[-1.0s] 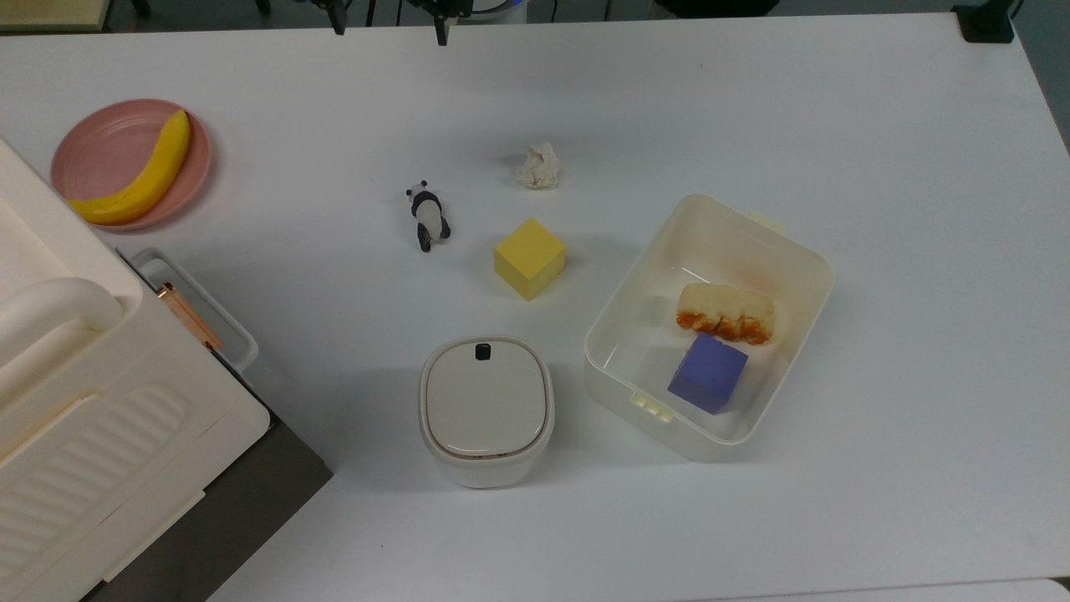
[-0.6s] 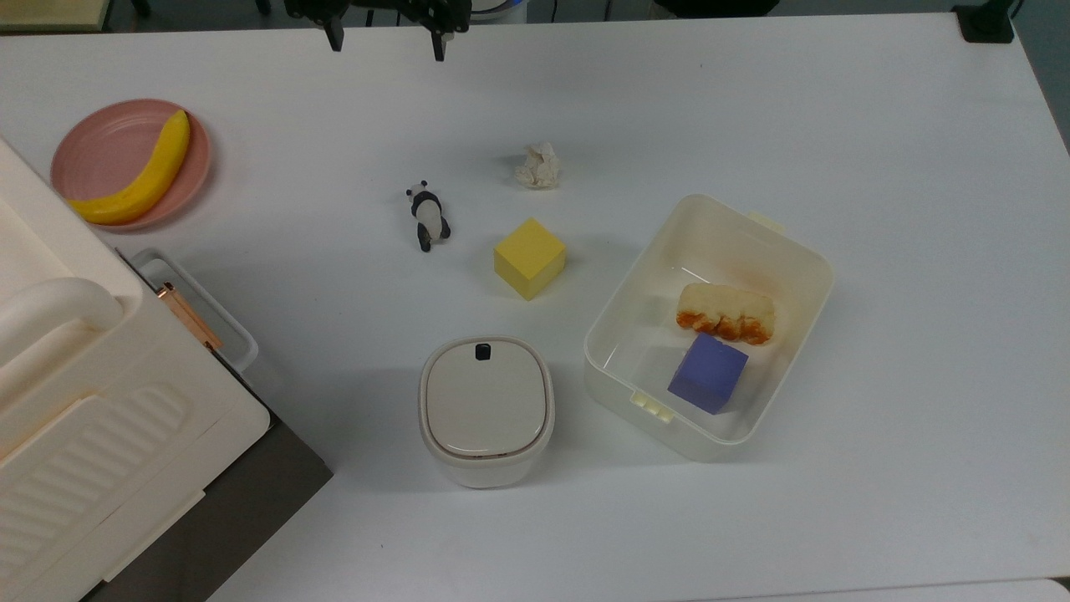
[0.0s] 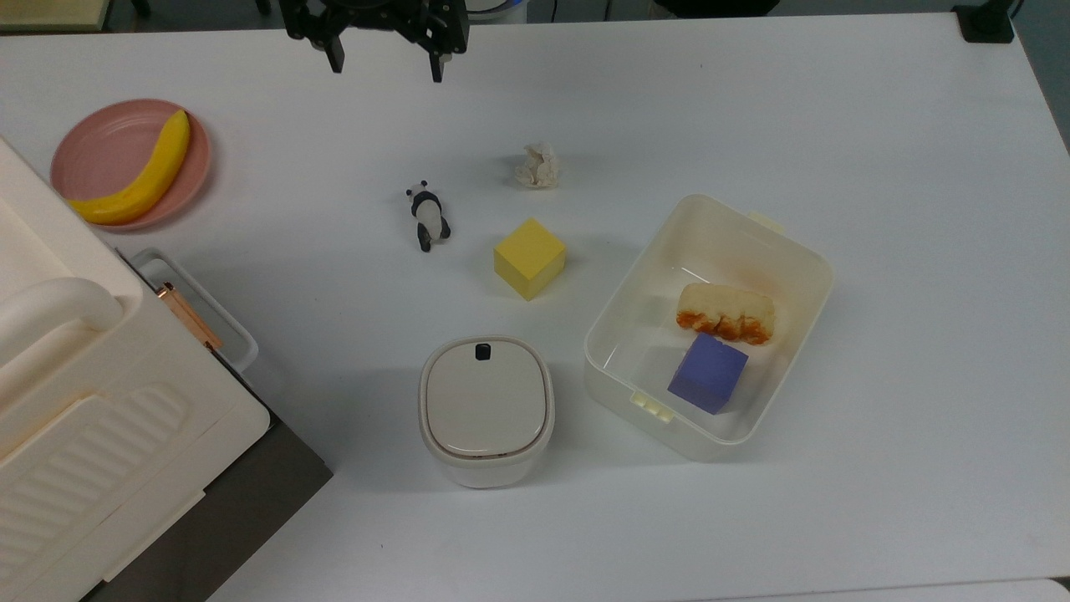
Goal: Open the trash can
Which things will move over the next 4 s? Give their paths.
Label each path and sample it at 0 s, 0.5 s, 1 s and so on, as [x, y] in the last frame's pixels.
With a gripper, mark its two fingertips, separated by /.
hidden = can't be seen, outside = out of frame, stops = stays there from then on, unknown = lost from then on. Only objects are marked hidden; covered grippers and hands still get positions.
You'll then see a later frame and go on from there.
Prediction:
white trash can lid: [485, 400] [485, 400] [485, 400] [485, 400] [485, 400] [485, 400] [485, 400] [486, 416] [487, 423]
gripper: [343, 66]/[435, 75] [349, 105]/[428, 112] [351, 130]/[430, 132] [357, 147]/[433, 148] [423, 243]/[448, 243] [468, 344]/[468, 344] [488, 382]/[489, 382] [469, 339]/[470, 339] [404, 161]/[449, 163]

